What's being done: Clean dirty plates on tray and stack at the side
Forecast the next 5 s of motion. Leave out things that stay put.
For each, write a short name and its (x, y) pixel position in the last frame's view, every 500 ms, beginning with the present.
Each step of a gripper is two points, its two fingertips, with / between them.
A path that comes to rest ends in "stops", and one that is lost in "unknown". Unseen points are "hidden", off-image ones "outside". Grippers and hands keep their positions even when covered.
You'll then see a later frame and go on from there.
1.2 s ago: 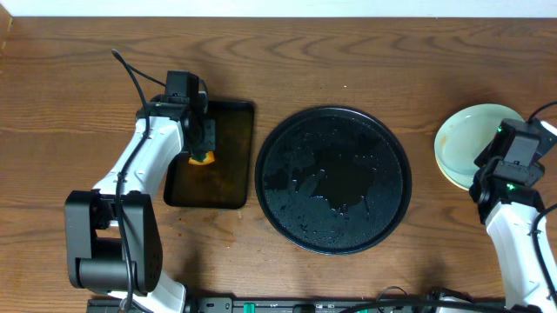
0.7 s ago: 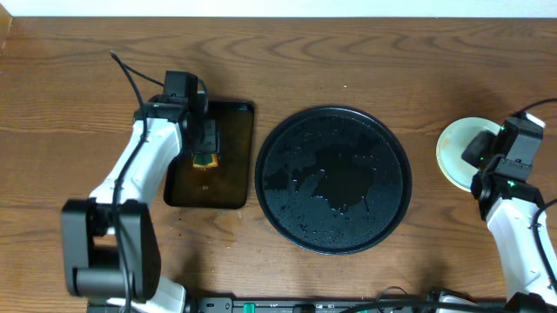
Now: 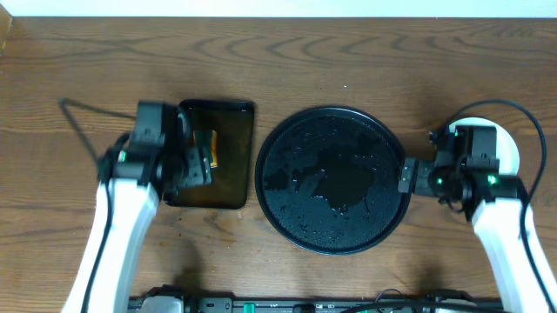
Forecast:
robot's left gripper: (171, 175)/(205, 168) (157, 196)/(194, 190) (156, 197)/(193, 191) (156, 197)/(193, 191) (156, 197)/(193, 192) (156, 197)/(194, 192) (156, 197)/(194, 192) (156, 203)/(193, 197) (155, 186)/(188, 181) (154, 180)/(189, 177) (155, 180)/(190, 177)
robot's right gripper: (397, 172)/(438, 178) (409, 182)/(456, 185) (409, 185)/(456, 189) (417, 179)/(467, 181) (417, 171)/(466, 171) (410, 178)/(457, 178) stops

